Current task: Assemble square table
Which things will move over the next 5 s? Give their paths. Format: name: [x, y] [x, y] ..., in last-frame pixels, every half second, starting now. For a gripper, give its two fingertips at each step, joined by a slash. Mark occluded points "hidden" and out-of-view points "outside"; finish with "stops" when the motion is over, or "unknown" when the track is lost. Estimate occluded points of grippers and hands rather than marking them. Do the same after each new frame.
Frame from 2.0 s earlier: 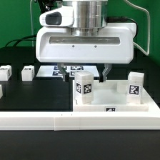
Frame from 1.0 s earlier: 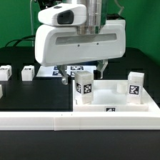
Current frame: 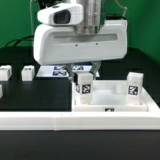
gripper: [76, 81]/[88, 80] [74, 80]/[87, 81] [81, 79]/[92, 82] [83, 79]/[92, 83] [76, 78]/[101, 84] [73, 80]/[102, 82] [72, 82]/[100, 79] [74, 83]/[96, 78] [79, 82]/[90, 80] [79, 82]/[90, 80] [79, 80]/[92, 81]

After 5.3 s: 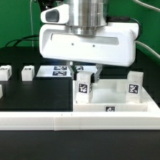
white table leg with tags: [85, 88] [84, 88] [84, 88] [84, 88] [84, 88] [84, 88] [84, 88] [84, 88] [83, 88] [80, 88] [78, 88]
white table leg with tags: [134, 88] [134, 88] [134, 88] [134, 88] [134, 88] [134, 88] [133, 88] [133, 88] [132, 88] [131, 90] [129, 90]
white square tabletop: [107, 96] [107, 96] [107, 96] [107, 96] [107, 96] [107, 96] [106, 96] [106, 96] [105, 96] [104, 96] [103, 97]
gripper: [79, 80]/[92, 82] [80, 80]/[90, 83] [83, 79]/[88, 83] [76, 77]/[95, 84] [71, 80]/[98, 84] [70, 82]/[99, 82] [69, 83]/[96, 80] [73, 82]/[93, 80] [77, 81]/[90, 80] [77, 80]/[90, 81] [68, 79]/[79, 81]

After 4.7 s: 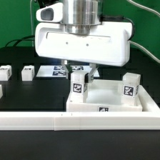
white table leg with tags: [79, 88] [77, 88] [74, 88] [73, 88] stops
white table leg with tags: [130, 90] [128, 91] [126, 92] [124, 92] stops
white square tabletop: [104, 96] [102, 97] [101, 97] stops
gripper: [73, 80]/[85, 82] [67, 78]/[80, 82] [64, 77]/[90, 82] [64, 76]/[91, 81] [59, 71]/[87, 72] [55, 73]/[83, 74] [52, 81]/[78, 83] [52, 85]/[78, 88] [49, 85]/[74, 87] [51, 89]/[77, 91] [57, 94]/[81, 96]

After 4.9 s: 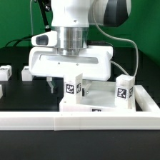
white table leg with tags: [73, 88] [72, 88] [72, 88] [76, 87] [80, 86] [85, 85] [90, 82] [91, 80] [106, 78] hidden hidden
white table leg with tags: [124, 92] [123, 92] [123, 92] [125, 89] [128, 86] [130, 83] [124, 77] [115, 73] [111, 69] hidden hidden
white square tabletop: [100, 98] [98, 98] [98, 98] [98, 96] [97, 95] [97, 93] [90, 91] [84, 89] [84, 88] [81, 87] [78, 87]
gripper: [57, 93]/[81, 96] [67, 94]/[71, 95] [68, 94]/[70, 95] [68, 94]/[70, 95] [66, 94]/[68, 94] [65, 94]/[67, 94] [62, 94]/[64, 94] [61, 94]/[62, 93] [75, 96]/[76, 95] [71, 96]/[71, 95] [83, 97]/[82, 96]

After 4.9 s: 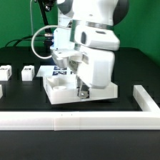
white table leg with tags: hidden hidden hidden hidden hidden hidden hidden [110, 74] [113, 74] [120, 76] [120, 76]
white table leg with tags: hidden hidden [67, 61] [62, 61] [60, 65] [61, 70] [63, 71] [66, 73] [70, 74] [76, 76] [77, 76]
white square tabletop: [78, 87] [75, 87] [71, 87] [70, 87] [69, 90] [72, 94] [78, 95] [83, 97] [91, 98] [101, 100] [100, 100]
gripper: [80, 96]/[79, 95] [82, 100]/[80, 99] [90, 98]/[88, 97] [99, 98]/[96, 97] [97, 99]/[95, 98] [107, 99]/[105, 98] [96, 100]/[93, 100] [122, 99]/[119, 99] [121, 99]/[118, 99] [134, 101]/[132, 102] [134, 103]/[127, 103]

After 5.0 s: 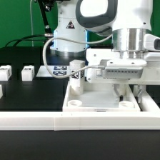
gripper: [134, 103]/[127, 103] [136, 102]/[110, 100] [136, 78]/[105, 77] [107, 64]/[76, 62] [75, 68]/[51, 66] [56, 66]/[45, 67] [50, 65]/[49, 68] [32, 66]/[48, 69] [24, 66]/[48, 69] [3, 66]/[31, 68] [5, 67]/[32, 69]

